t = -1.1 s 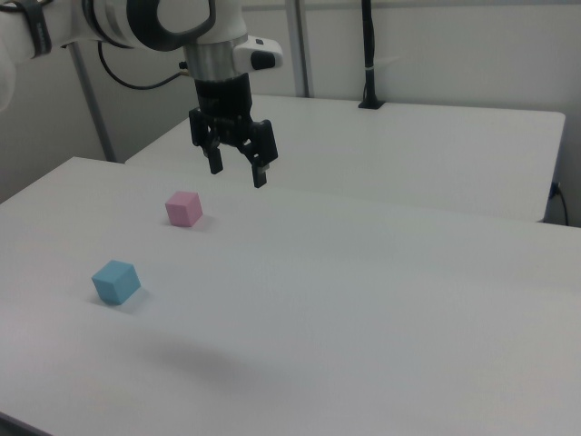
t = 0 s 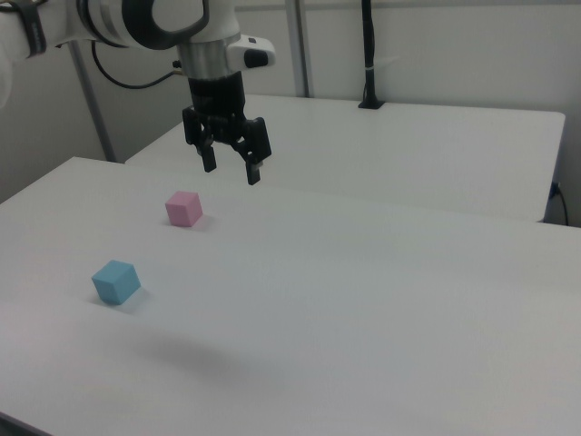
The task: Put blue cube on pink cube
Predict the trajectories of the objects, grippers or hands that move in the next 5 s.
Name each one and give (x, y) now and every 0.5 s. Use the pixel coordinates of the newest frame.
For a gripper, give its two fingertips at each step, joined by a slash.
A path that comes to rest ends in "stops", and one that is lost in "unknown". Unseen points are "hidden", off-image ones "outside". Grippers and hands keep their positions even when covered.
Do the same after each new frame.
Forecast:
blue cube: (116, 282) (116, 282) (116, 282) (116, 282) (116, 282) (116, 282) (116, 276) (115, 271) (106, 245) (92, 202) (119, 192)
gripper: (251, 183)/(211, 171) (237, 181)/(196, 171) (208, 183)/(170, 174) (153, 198)/(116, 191) (123, 227)/(94, 218) (137, 269)/(108, 264) (137, 278)/(107, 273) (129, 285)/(109, 282) (114, 242)/(95, 240) (102, 202)/(81, 200) (140, 177)/(120, 174)

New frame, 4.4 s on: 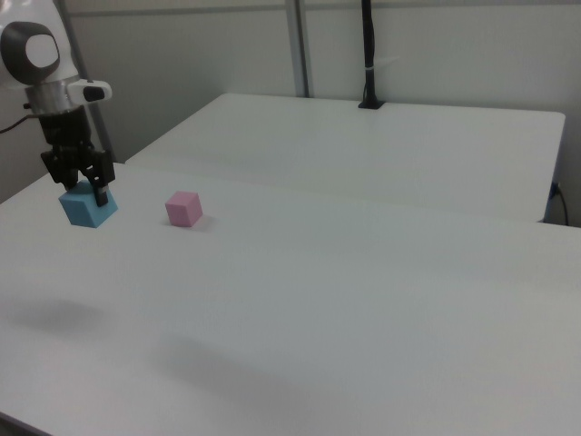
blue cube: (88, 203) (116, 193) (143, 183) (164, 176) (169, 177) (169, 179) (169, 181) (170, 185) (171, 188) stops
gripper: (100, 204)/(79, 203) (134, 177)/(114, 175) (159, 176)/(140, 172) (178, 175)/(159, 171) (179, 178)/(161, 175) (176, 179)/(158, 176) (181, 180)/(164, 177) (180, 186)/(162, 182) (180, 190)/(161, 187) (183, 189)/(155, 182) (171, 168)/(143, 162)

